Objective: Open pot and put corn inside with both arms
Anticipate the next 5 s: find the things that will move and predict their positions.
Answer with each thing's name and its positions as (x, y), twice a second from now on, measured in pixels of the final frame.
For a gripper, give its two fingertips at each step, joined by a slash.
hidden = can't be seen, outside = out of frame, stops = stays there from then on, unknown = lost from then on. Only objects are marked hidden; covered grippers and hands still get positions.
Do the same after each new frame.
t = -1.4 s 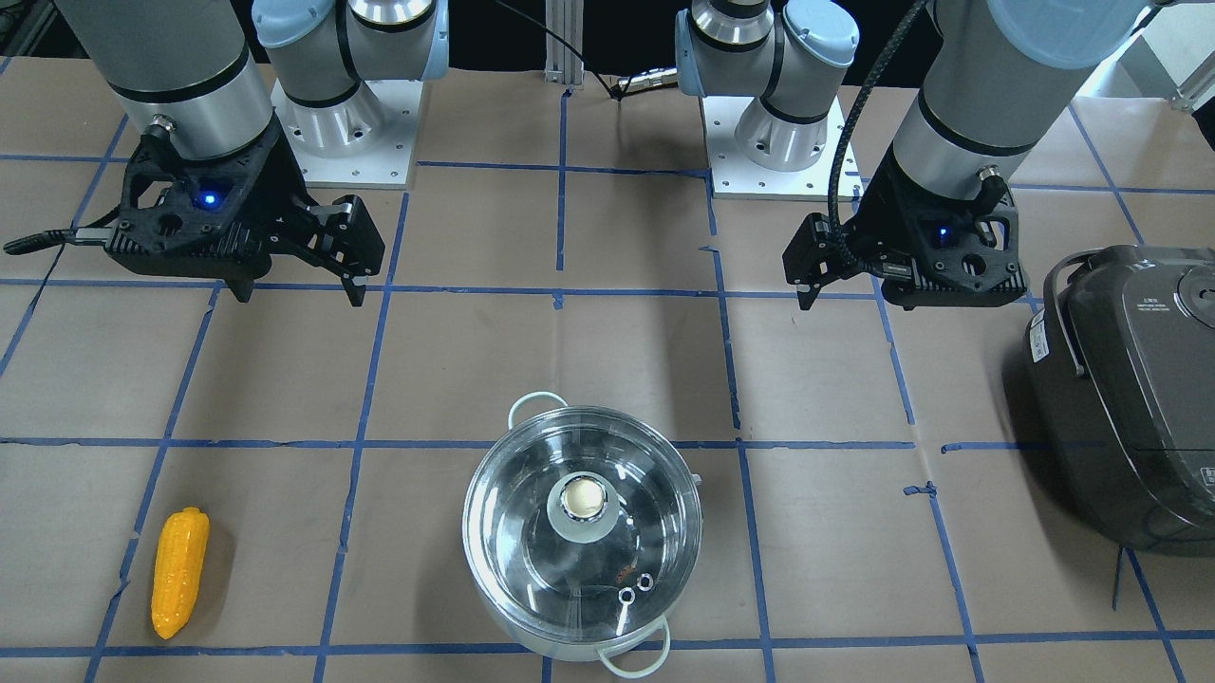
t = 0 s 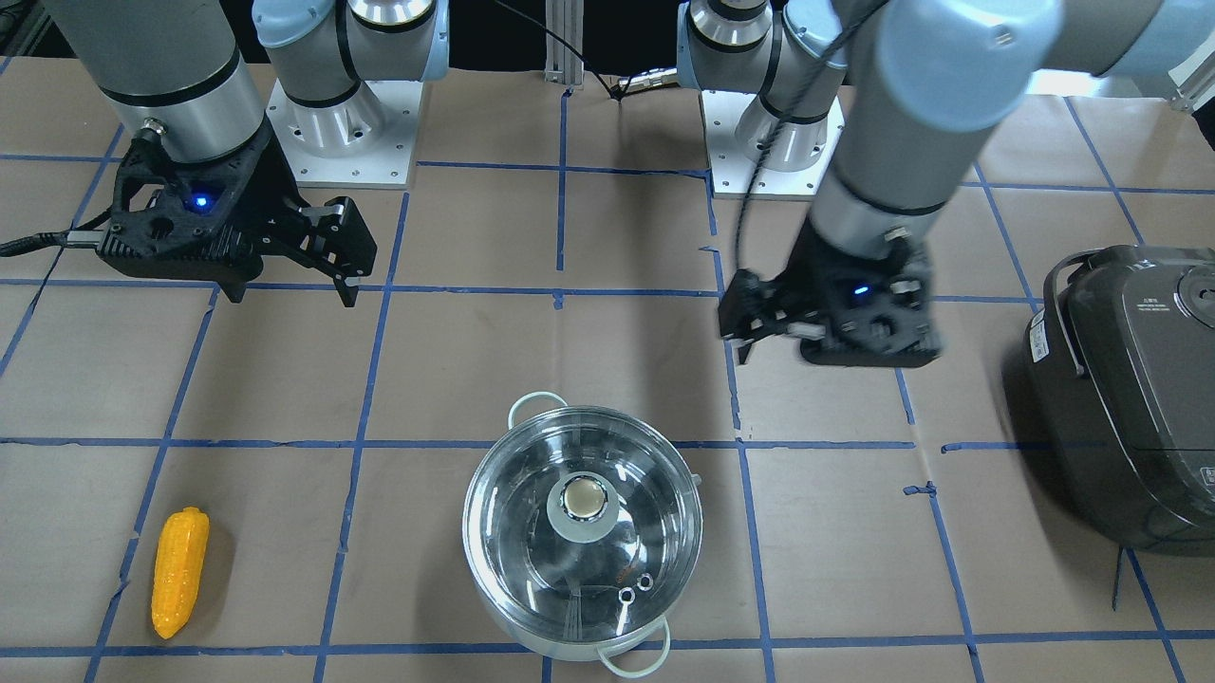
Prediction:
glass pot lid: (583, 522) (583, 522) (583, 522) (583, 522) (583, 522) (580, 524) (590, 525) (684, 522) (778, 519) (866, 517) (864, 531)
robot's left gripper: (837, 360)/(742, 358) (661, 448)/(568, 442) (628, 478)/(536, 472) (625, 489)/(535, 481) (624, 503)/(535, 495) (615, 512)/(540, 506) (604, 501)/(555, 500) (698, 444)/(642, 444) (864, 466)/(810, 467) (903, 504)/(853, 507) (900, 517)/(852, 520)

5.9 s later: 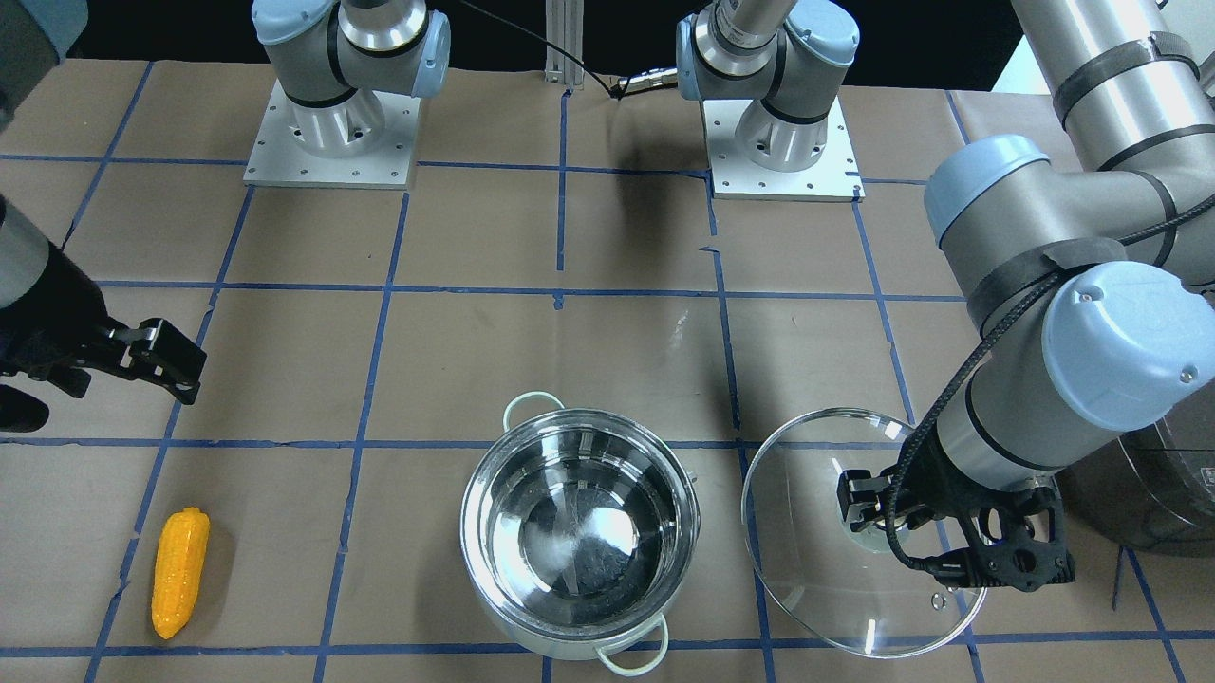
yellow corn cob: (180, 571) (180, 571) (180, 571) (180, 571) (226, 552) (315, 541) (420, 546) (525, 551) (581, 553) stops
robot's left gripper: (901, 519)/(853, 521) (896, 528)/(848, 530) (890, 531)/(845, 532) (895, 534)/(855, 536) (889, 549)/(850, 551) (923, 520)/(847, 524) (945, 361)/(860, 366) (926, 282)/(839, 284) (924, 275)/(836, 277) (910, 284)/(822, 283) (905, 304)/(814, 302)
robot's right gripper: (188, 395)/(87, 389) (127, 482)/(34, 477) (179, 579)/(95, 579) (219, 572)/(149, 575) (218, 552)/(181, 554) (399, 522)/(358, 526) (599, 536)/(560, 536) (615, 527)/(573, 527) (592, 487)/(506, 485) (370, 333)/(273, 316) (319, 291)/(236, 279)

